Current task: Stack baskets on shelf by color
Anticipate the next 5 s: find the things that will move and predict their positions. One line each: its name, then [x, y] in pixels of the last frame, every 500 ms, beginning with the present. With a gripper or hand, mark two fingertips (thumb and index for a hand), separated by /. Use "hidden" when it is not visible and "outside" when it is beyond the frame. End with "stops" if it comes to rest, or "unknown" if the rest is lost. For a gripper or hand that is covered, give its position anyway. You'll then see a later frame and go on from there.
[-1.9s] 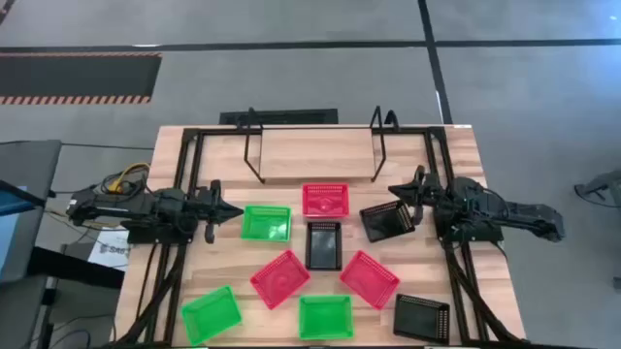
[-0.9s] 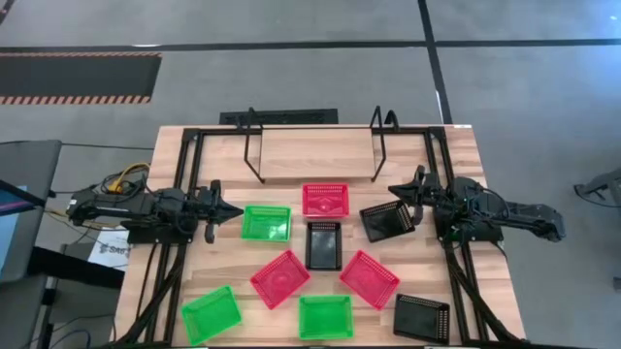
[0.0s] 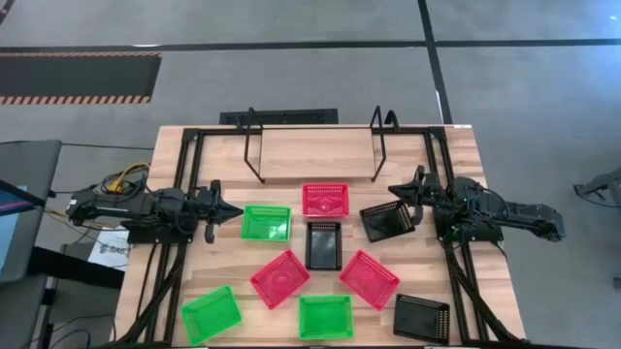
black plastic basket: [387, 221] [387, 221] [387, 221] [387, 221] [387, 221] [387, 221] [387, 221] [388, 221] [389, 221] [386, 223] [373, 183]
robot's left gripper: [244, 213]/[244, 213] [244, 213]/[244, 213] [244, 204]/[244, 204] [242, 193]/[242, 193] [243, 199]/[243, 199] [238, 187]/[238, 190] [229, 178]/[227, 184] stops
robot's right gripper: [388, 189]/[389, 187] [388, 189]/[389, 187] [388, 189]/[389, 187] [394, 181]/[394, 180] [402, 175]/[402, 174] [412, 168]/[411, 164] [404, 180]/[408, 176] [404, 204]/[412, 199] [412, 220]/[422, 212] [402, 224]/[409, 219] [401, 198]/[401, 198]

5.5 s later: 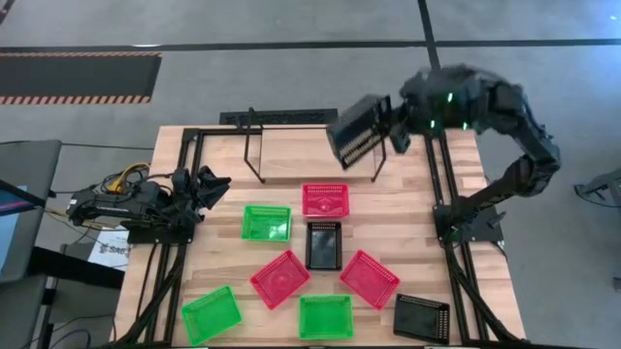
black plastic basket: [357, 133] [342, 120] [342, 140] [347, 150] [350, 149] [349, 147] [349, 146] [349, 147] stops
robot's right gripper: [379, 114]/[379, 114] [351, 106]/[351, 106] [345, 128]/[345, 128] [351, 130]/[351, 130] [361, 137]/[361, 137] [355, 125]/[356, 118] [352, 151]/[352, 151] [357, 161]/[357, 161] [363, 165]/[363, 165] [358, 161]/[358, 161] [366, 170]/[366, 170]

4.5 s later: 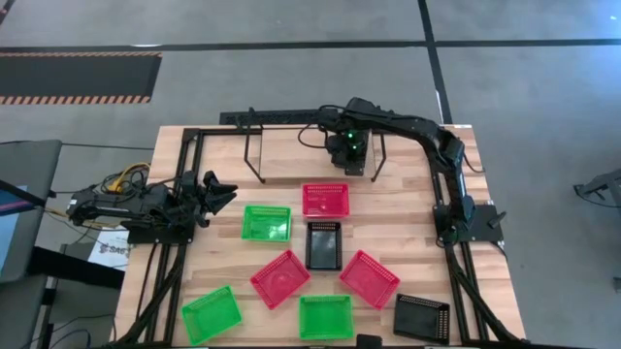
robot's left gripper: [238, 189]/[237, 195] [238, 189]/[237, 195] [239, 186]/[238, 191] [253, 197]/[253, 197] [259, 225]/[259, 225] [268, 227]/[267, 236] [270, 237]/[270, 247] [271, 242]/[270, 252] [273, 204]/[274, 214] [265, 205]/[264, 214] [264, 203]/[263, 212]
robot's right gripper: [358, 161]/[358, 161] [366, 170]/[366, 170] [361, 162]/[361, 162] [375, 154]/[375, 154] [397, 154]/[397, 154] [411, 156]/[411, 156] [417, 161]/[417, 161] [417, 166]/[417, 166] stops

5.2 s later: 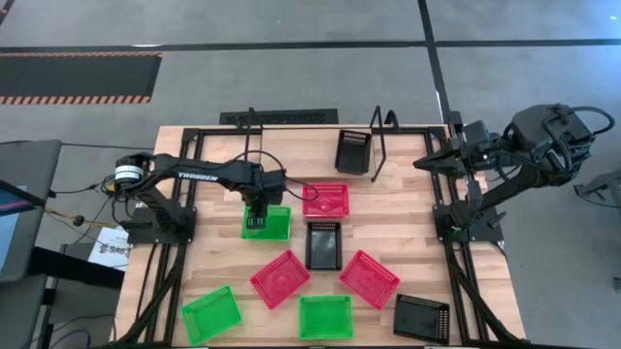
green plastic basket: [266, 223] [270, 225] [278, 198] [285, 172] [293, 145] [296, 145] [298, 144] [298, 142] [291, 156] [286, 161] [295, 160]
robot's left gripper: [263, 205]/[263, 214] [265, 211]/[265, 211] [294, 183]/[294, 183] [274, 139]/[274, 139] [277, 150]/[277, 150] [276, 155]/[276, 155] [282, 147]/[282, 147] [280, 140]/[280, 140] [275, 151]/[275, 151] [274, 135]/[274, 135] [291, 145]/[291, 145]
robot's right gripper: [417, 166]/[417, 166] [417, 165]/[417, 164] [417, 163]/[417, 163] [439, 119]/[439, 118] [491, 110]/[491, 110] [491, 114]/[491, 114] [480, 116]/[481, 116] [441, 137]/[441, 137] [404, 141]/[404, 141] [414, 142]/[414, 142] [432, 132]/[432, 132]

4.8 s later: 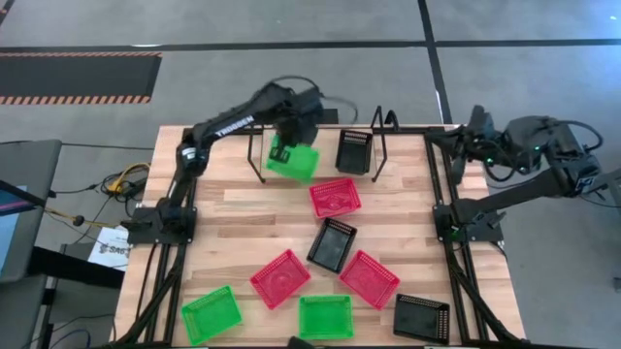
green plastic basket: [293, 159] [299, 161] [293, 145] [295, 148] stops
hand on the left: outside outside outside outside [264, 344]/[257, 331] [272, 344]/[266, 330] [287, 347]/[288, 338] outside outside outside [297, 347]/[312, 340]
robot's left gripper: [292, 143]/[292, 143] [298, 144]/[298, 144] [289, 131]/[289, 131] [292, 138]/[292, 138] [293, 137]/[293, 138] [289, 130]/[292, 137] [310, 141]/[309, 146] [314, 150]/[314, 150] [327, 145]/[327, 145] [320, 137]/[320, 144] [323, 144]/[320, 149]

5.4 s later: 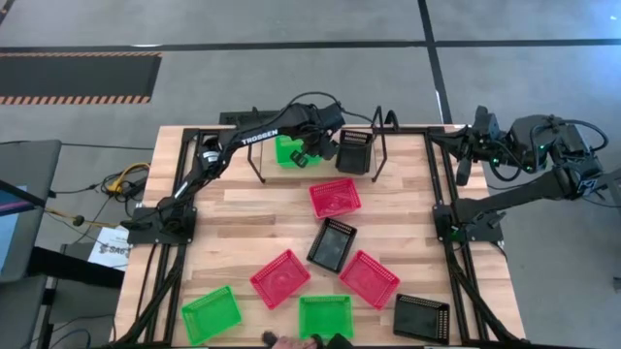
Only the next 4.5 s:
hand on the left: [297, 347]/[313, 340] outside outside outside outside outside outside outside outside [281, 340]/[279, 323]
robot's left gripper: [322, 146]/[318, 149] [316, 153]/[320, 156] [304, 164]/[305, 169] [306, 156]/[307, 160] [317, 148]/[317, 148] [310, 167]/[310, 167] [308, 156]/[308, 156] [310, 144]/[310, 145] [313, 128]/[315, 135] [305, 126]/[305, 135]

